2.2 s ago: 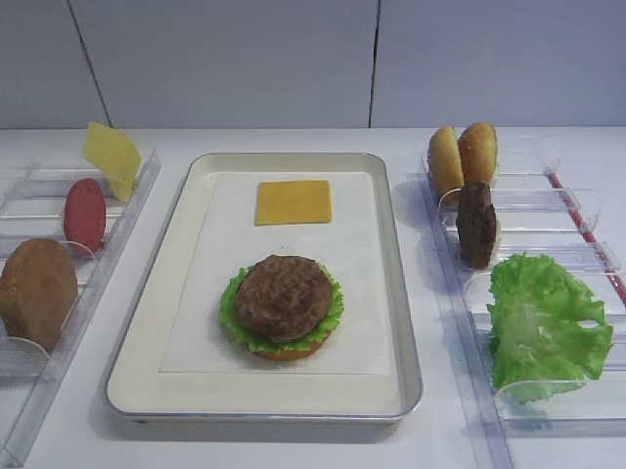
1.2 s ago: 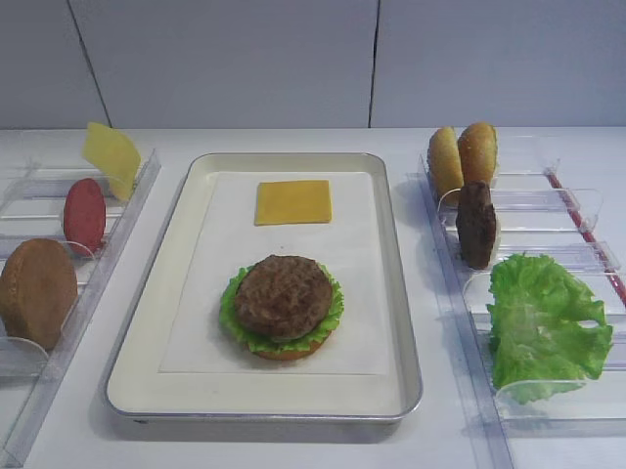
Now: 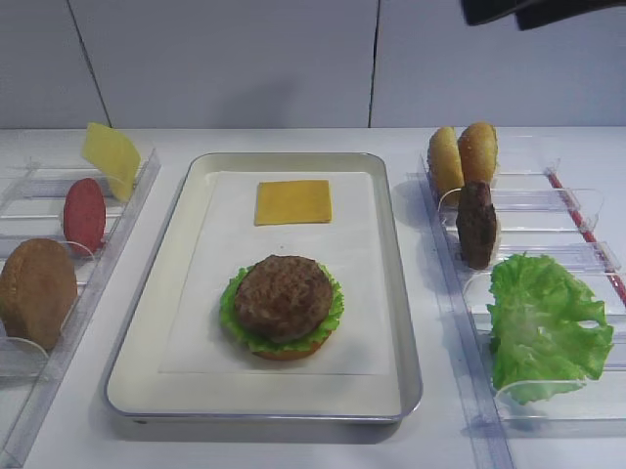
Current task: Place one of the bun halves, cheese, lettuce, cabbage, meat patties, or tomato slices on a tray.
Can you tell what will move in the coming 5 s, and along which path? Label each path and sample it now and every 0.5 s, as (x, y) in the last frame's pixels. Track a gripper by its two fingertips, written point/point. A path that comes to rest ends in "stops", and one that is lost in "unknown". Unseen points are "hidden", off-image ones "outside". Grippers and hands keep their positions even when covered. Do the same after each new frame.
sesame top bun half: (446, 165) (446, 165) (446, 165) (446, 165) (446, 165) (446, 165) (446, 165) (447, 165) (448, 165) (441, 129) (430, 76)
robot's right gripper: (455, 1)/(494, 6) (418, 41)/(459, 37) (413, 77)/(452, 74) (423, 114)/(461, 111) (420, 133)/(455, 130) (417, 135)/(448, 133) (422, 142)/(447, 140) (424, 148)/(444, 147) (425, 149)/(445, 148) (423, 119)/(443, 118) (406, 45)/(428, 48)

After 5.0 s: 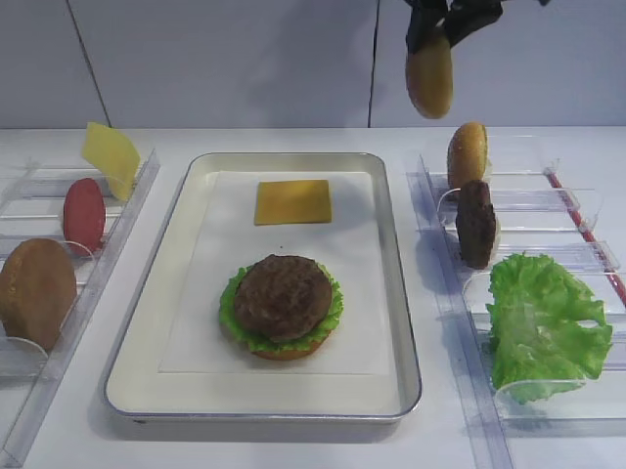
sesame top bun half: (429, 72) (452, 65) (417, 150) (352, 227) (283, 216) (271, 250) (272, 270) (271, 275) (273, 278) (279, 286) (282, 288)
robot's right gripper: (402, 40)/(424, 42) (424, 9)/(448, 14) (440, 104)/(464, 111) (342, 159)/(359, 172) (281, 151)/(292, 169) (280, 203)/(290, 219) (283, 228)/(292, 244) (283, 232)/(292, 248) (284, 232)/(297, 253) (298, 230)/(319, 259) (301, 199)/(329, 224)

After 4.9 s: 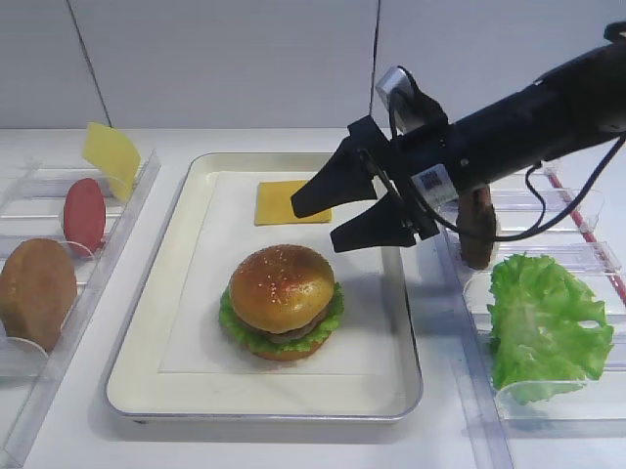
robot's right gripper: (300, 208)/(327, 234) (328, 126)/(362, 139) outside outside outside stops

